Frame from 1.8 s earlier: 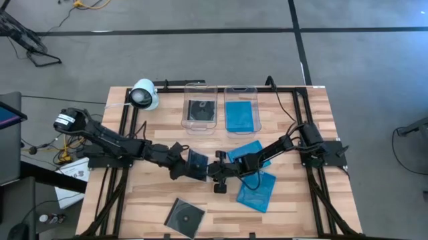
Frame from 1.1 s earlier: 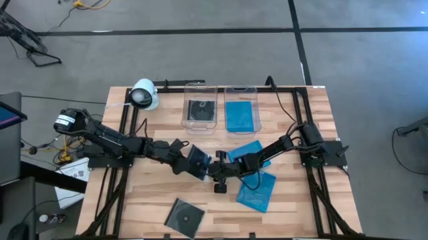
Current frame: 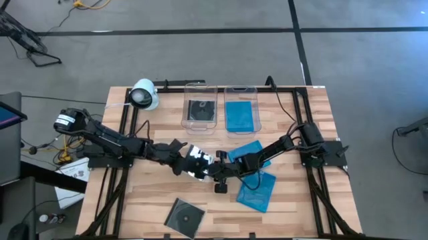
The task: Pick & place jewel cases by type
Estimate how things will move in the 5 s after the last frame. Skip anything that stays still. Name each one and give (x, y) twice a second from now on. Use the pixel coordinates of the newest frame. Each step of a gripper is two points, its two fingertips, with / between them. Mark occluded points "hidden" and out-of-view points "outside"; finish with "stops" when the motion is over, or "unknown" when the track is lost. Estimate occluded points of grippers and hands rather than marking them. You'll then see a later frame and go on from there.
black CD jewel case: (199, 163) (197, 163) (198, 162) (198, 162) (199, 162) (199, 154) (200, 137) (199, 116) (190, 101) (196, 102) (200, 104)
robot's left gripper: (192, 164)/(194, 166) (192, 165)/(193, 166) (193, 163)/(193, 164) (193, 163)/(193, 163) (193, 163)/(193, 163) (194, 156)/(194, 156) (194, 140)/(194, 140) (194, 119)/(194, 119) (186, 102)/(186, 102) (191, 105)/(191, 105) (196, 105)/(196, 105)

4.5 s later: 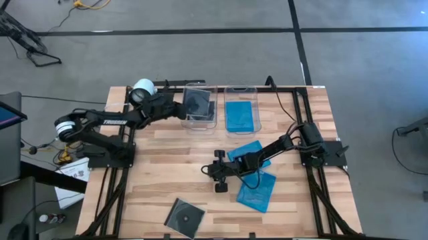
black CD jewel case: (197, 103) (201, 104) (200, 105) (200, 111) (201, 112) (201, 113) (200, 111) (198, 105) (197, 102) (194, 104) (197, 106)

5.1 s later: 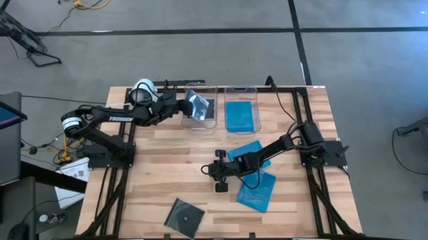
robot's left gripper: (186, 100)/(189, 100) (186, 103)/(188, 103) (188, 100)/(190, 101) (188, 128)/(189, 132) (193, 157)/(193, 160) (195, 168)/(195, 172) (197, 163)/(197, 167) (208, 167)/(207, 170) (224, 167)/(223, 170) (227, 164)/(226, 167) (228, 160)/(227, 163)
robot's right gripper: (210, 174)/(210, 169) (210, 174)/(210, 169) (210, 175)/(210, 171) (220, 165)/(220, 161) (245, 163)/(246, 158) (258, 166)/(260, 162) (270, 155)/(273, 152) (273, 152)/(276, 150) (274, 152)/(276, 150) (269, 152)/(274, 147) (264, 154)/(270, 149)

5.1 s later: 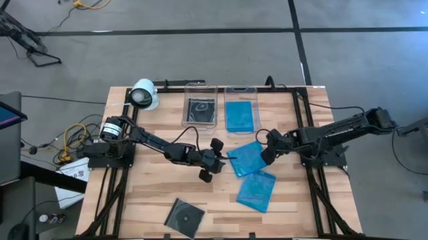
robot's right gripper: (264, 154)/(270, 149) (263, 156)/(268, 151) (261, 159)/(266, 154) (260, 160)/(264, 154) (260, 162)/(264, 155) (260, 166)/(262, 159) (260, 167)/(265, 162) (258, 167)/(263, 164) (257, 168)/(261, 165) (254, 168)/(256, 165) (252, 170)/(252, 168)

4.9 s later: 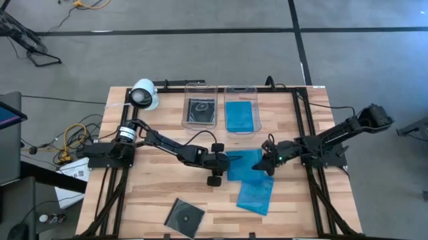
blue Blu-ray case: (245, 165) (245, 168) (245, 165) (245, 163) (244, 162) (244, 162) (243, 162) (242, 162) (242, 162) (242, 159) (247, 140)
robot's left gripper: (227, 164)/(226, 169) (228, 163)/(227, 168) (227, 160)/(227, 165) (217, 150)/(217, 155) (215, 150)/(216, 154) (213, 150)/(214, 155) (214, 151)/(215, 156) (214, 151)/(215, 156) (213, 152)/(215, 156) (204, 148)/(205, 153) (184, 144)/(186, 148)
robot's right gripper: (252, 169)/(252, 167) (253, 170)/(253, 169) (253, 168)/(253, 167) (253, 166)/(253, 165) (252, 165)/(253, 164) (252, 164)/(253, 163) (252, 164)/(252, 163) (252, 164)/(252, 163) (251, 164)/(251, 163) (251, 162)/(251, 161) (257, 142)/(257, 141)

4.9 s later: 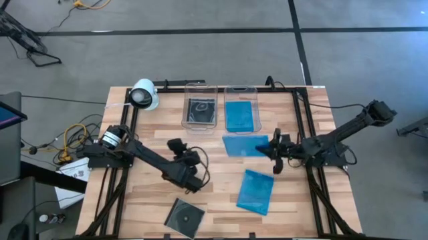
blue Blu-ray case: (246, 145) (250, 117) (243, 109) (242, 107) (243, 109) (243, 111) (242, 114) stops
robot's right gripper: (255, 148)/(255, 147) (259, 122)/(260, 120) (251, 112)/(252, 110) (246, 109)/(247, 107) (248, 107)/(248, 106) (248, 107)/(248, 106) (245, 108)/(245, 105) (246, 111)/(246, 106) (246, 111)/(246, 103) (245, 118)/(244, 109) (244, 122)/(243, 114)

